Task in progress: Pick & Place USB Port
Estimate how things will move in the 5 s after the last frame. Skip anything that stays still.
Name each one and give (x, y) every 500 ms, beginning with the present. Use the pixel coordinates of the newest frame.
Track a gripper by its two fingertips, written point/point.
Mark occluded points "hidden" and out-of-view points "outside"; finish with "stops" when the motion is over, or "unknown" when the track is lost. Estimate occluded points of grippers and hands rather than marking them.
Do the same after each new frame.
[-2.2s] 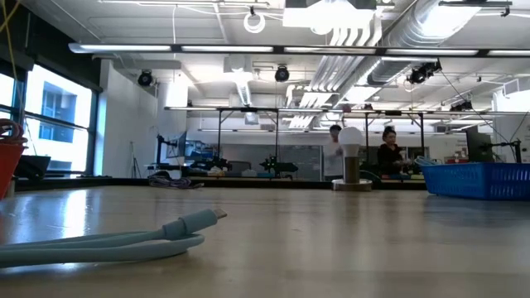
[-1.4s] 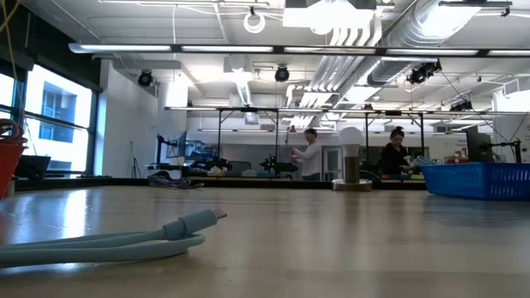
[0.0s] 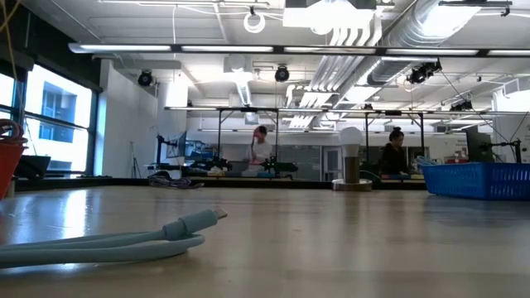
light blue USB cable: (95, 243) (95, 243) (95, 243) (95, 243) (95, 243) (95, 243) (95, 243) (95, 243) (95, 243) (95, 243) (95, 233)

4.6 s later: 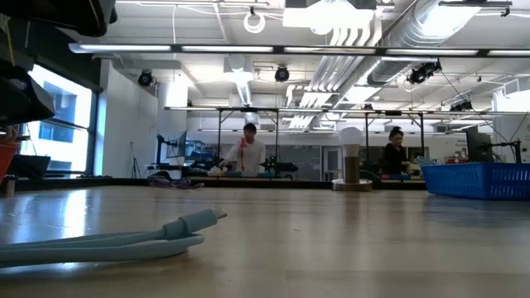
light blue USB cable: (95, 243) (95, 231) hidden hidden hidden hidden hidden hidden hidden hidden hidden

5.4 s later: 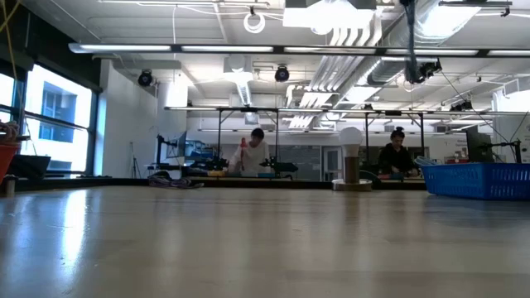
light blue USB cable: (411, 29) (470, 98) (472, 145) (460, 167) (456, 168) (453, 168) stops
robot's left gripper: outside (232, 31)/(237, 49) (216, 95)/(220, 110) (212, 121)/(213, 137) (203, 118)/(201, 134) (204, 98)/(200, 115) (196, 70)/(186, 84) (164, 109)/(162, 116) (175, 127)/(177, 129) (162, 151)/(154, 152) (187, 154)/(181, 156)
robot's right gripper: outside (457, 74)/(457, 74) (461, 129)/(462, 129) (462, 154)/(469, 153) (447, 151)/(458, 151) (417, 94)/(430, 101) (408, 68)/(417, 75) (408, 58)/(415, 64) (410, 46)/(415, 53) (412, 40)/(419, 48) (406, 38)/(413, 46)

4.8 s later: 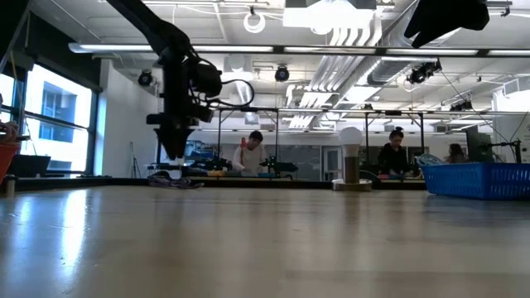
purple USB cable: (175, 183) (174, 183) (172, 183) (181, 168) (230, 93) (268, 33) hidden hidden hidden hidden hidden
robot's left gripper: (179, 152)/(172, 155) (180, 166)/(174, 169) (180, 177)/(174, 180) (180, 177)/(180, 178) (208, 143)/(208, 143) outside outside outside outside outside outside
robot's right gripper: (408, 38)/(415, 46) (404, 47)/(411, 54) (401, 61)/(408, 66) (395, 59)/(402, 64) (373, 28)/(376, 39) outside/(365, 9) outside outside outside outside outside

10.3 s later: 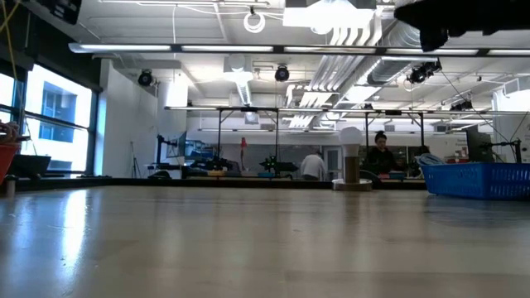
robot's right gripper: (394, 8)/(394, 8) (393, 66)/(393, 66) (398, 86)/(398, 86) (403, 81)/(403, 81) (407, 72)/(407, 72) (407, 61)/(407, 61) (424, 39)/(424, 39) (424, 43)/(424, 43) (410, 65)/(410, 65) stops

